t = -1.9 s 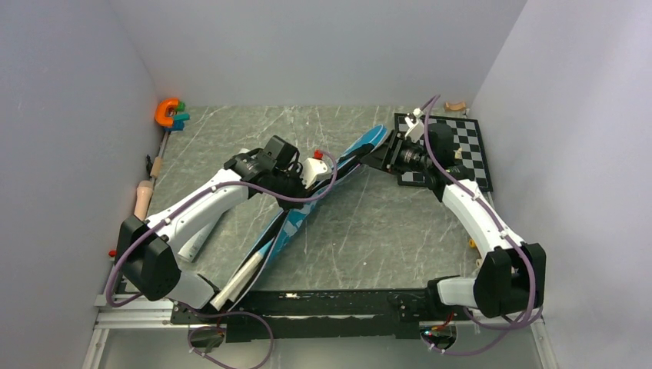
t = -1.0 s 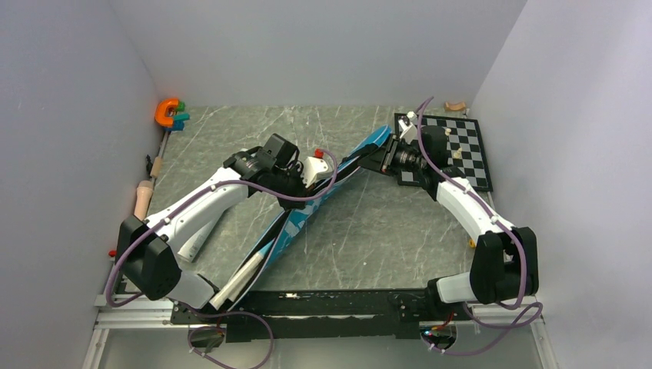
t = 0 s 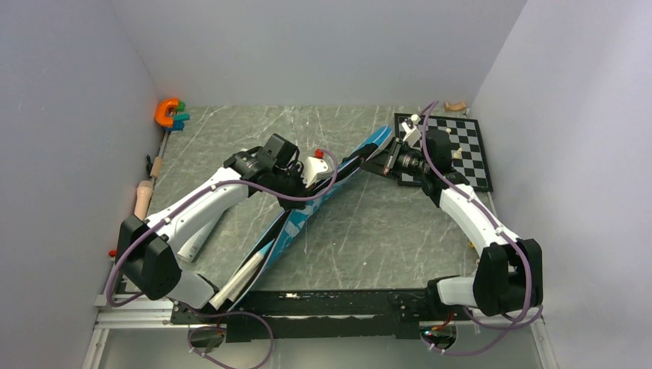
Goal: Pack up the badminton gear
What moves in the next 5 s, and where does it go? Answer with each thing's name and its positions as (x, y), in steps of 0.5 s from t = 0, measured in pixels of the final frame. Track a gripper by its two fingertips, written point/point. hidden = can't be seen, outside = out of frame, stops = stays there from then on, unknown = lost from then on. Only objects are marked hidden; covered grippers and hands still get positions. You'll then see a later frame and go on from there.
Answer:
blue and black racket bag: (310, 204) (310, 204) (309, 204) (307, 202) (308, 190) (308, 181) (310, 183) (316, 189) (320, 194) (312, 200) (311, 206)
white-handled badminton racket: (303, 214) (303, 214) (303, 214) (302, 211) (303, 198) (304, 190) (307, 191) (316, 196) (323, 201) (317, 207) (317, 213)
robot's left gripper: (305, 207)/(305, 207) (305, 208)/(305, 208) (305, 208)/(305, 208) (307, 203)/(307, 203) (306, 176)/(306, 176) (308, 174)/(308, 174) (307, 173)/(307, 173) (291, 161)/(307, 171) (272, 150)/(279, 177) (277, 134)/(275, 169) (294, 161)/(282, 189)
robot's right gripper: (362, 165)/(362, 165) (357, 170)/(357, 170) (324, 192)/(324, 192) (317, 193)/(325, 195) (302, 205)/(324, 203) (277, 200)/(304, 194) (290, 201)/(295, 199) (322, 211)/(322, 211) (334, 216)/(334, 216) (332, 220)/(332, 220) (329, 222)/(329, 222)

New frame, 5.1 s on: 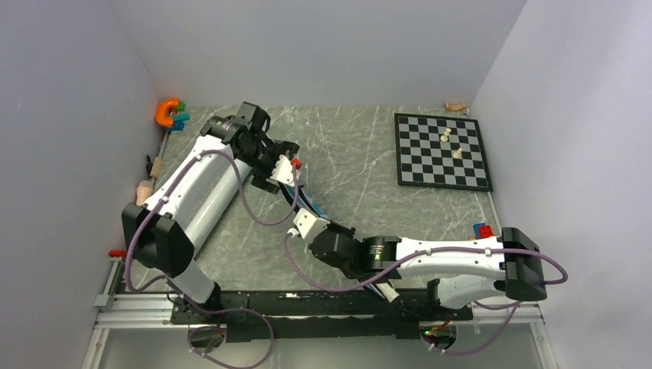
robot's left gripper: (294, 162)/(282, 188) (285, 176)/(285, 176) (283, 181)/(283, 181) stops
robot's right gripper: (329, 223)/(329, 223) (331, 224)/(331, 224) (330, 203)/(343, 193) (313, 198)/(324, 190) (305, 195)/(312, 189) (303, 190)/(306, 187) (302, 192)/(307, 188) (304, 194)/(307, 192) stops

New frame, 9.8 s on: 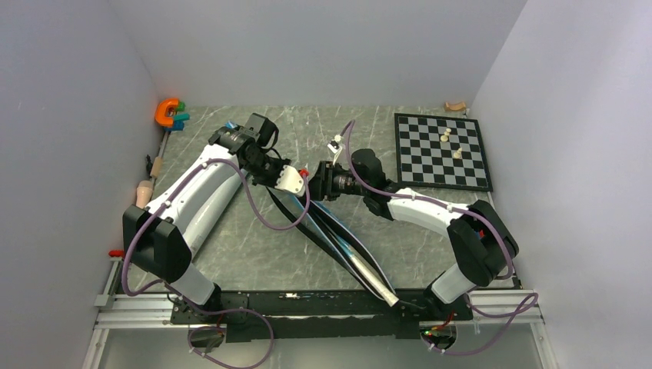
robot's right gripper: (296, 194)/(303, 193) (299, 192)/(299, 192) (300, 190)/(300, 190) (304, 193)/(304, 193) (312, 199)/(312, 199) (318, 207)/(320, 206) (303, 194)/(311, 193) (303, 195)/(306, 194) (302, 195)/(303, 195) (302, 194)/(302, 194) (310, 197)/(310, 197)

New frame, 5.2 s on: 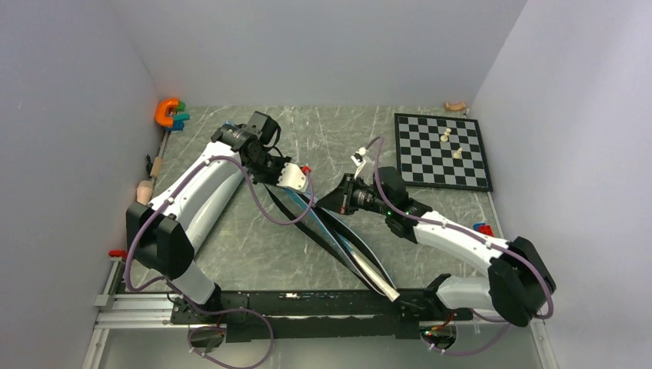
blue and black racket bag: (309, 208) (309, 201) (309, 199) (309, 199) (309, 199) (309, 198) (310, 187) (294, 169) (286, 161) stops
white-handled badminton racket: (315, 213) (317, 205) (317, 204) (317, 204) (318, 204) (319, 202) (320, 189) (304, 169) (297, 159) stops
robot's left gripper: (280, 182)/(280, 182) (282, 176)/(282, 176) (287, 160)/(281, 180) (332, 191)/(318, 219) (340, 198)/(328, 226) (344, 218)/(340, 225) (346, 202)/(346, 202) (331, 178)/(331, 178) (324, 163)/(324, 164) stops
robot's right gripper: (318, 202)/(318, 202) (345, 218)/(345, 218) (361, 231)/(361, 231) (362, 232)/(362, 232) (362, 233)/(362, 233) (362, 231)/(362, 231) (364, 203)/(370, 203) (417, 169)/(417, 169) (434, 187)/(434, 187) (426, 178)/(426, 178) (420, 172)/(420, 172)

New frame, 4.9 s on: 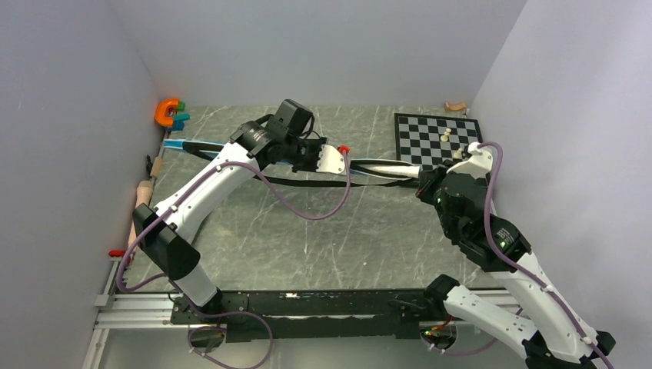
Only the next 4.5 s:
blue and black racket bag: (287, 161) (283, 161) (281, 161) (283, 160) (284, 160) (285, 160) (285, 161) (288, 163) (302, 167) (314, 171)
robot's left gripper: (324, 164)/(324, 164) (317, 167)/(317, 167) (320, 168)/(320, 169) (326, 160)/(326, 160) (327, 158)/(327, 158) (329, 161)/(329, 161) (329, 162)/(329, 163) (332, 164)/(332, 164) (336, 168)/(336, 168) (342, 172)/(342, 172)
robot's right gripper: (422, 172)/(422, 172) (402, 174)/(402, 174) (396, 176)/(408, 180) (364, 174)/(380, 174) (338, 174)/(348, 174) (335, 163)/(343, 164) (338, 161)/(343, 162) (346, 164)/(346, 164) (380, 177)/(380, 177) (424, 190)/(424, 190)

